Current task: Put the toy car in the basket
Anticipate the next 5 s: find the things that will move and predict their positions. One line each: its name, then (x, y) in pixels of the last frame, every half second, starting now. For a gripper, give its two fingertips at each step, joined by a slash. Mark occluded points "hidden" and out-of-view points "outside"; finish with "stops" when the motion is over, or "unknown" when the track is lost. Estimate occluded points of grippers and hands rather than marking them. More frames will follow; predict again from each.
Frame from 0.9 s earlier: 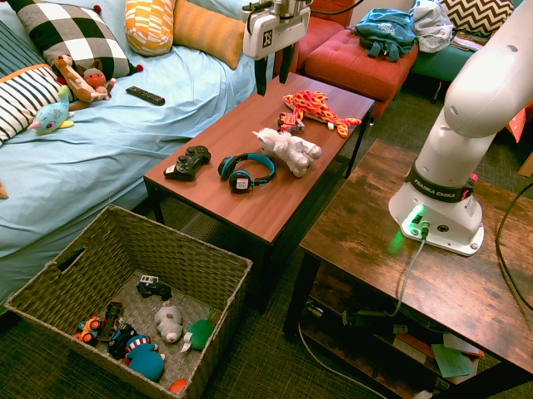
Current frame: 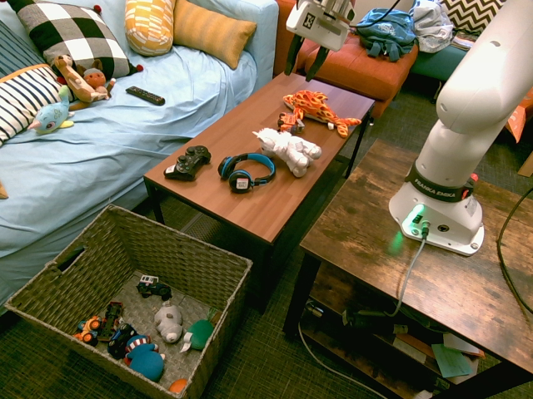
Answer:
orange toy truck: (291, 124) (291, 124) (291, 124) (289, 123) (288, 123) (282, 115) (273, 103) (264, 92) (229, 146) (188, 217) (147, 288)
robot gripper: (287, 76)/(307, 81) (281, 94)/(303, 99) (278, 111)/(301, 116) (271, 116)/(294, 120) (273, 118)/(294, 121) (269, 111)/(288, 113) (263, 101)/(281, 101) (258, 91)/(273, 90) (212, 124)/(231, 117) (157, 167)/(181, 154) (102, 210)/(130, 190)

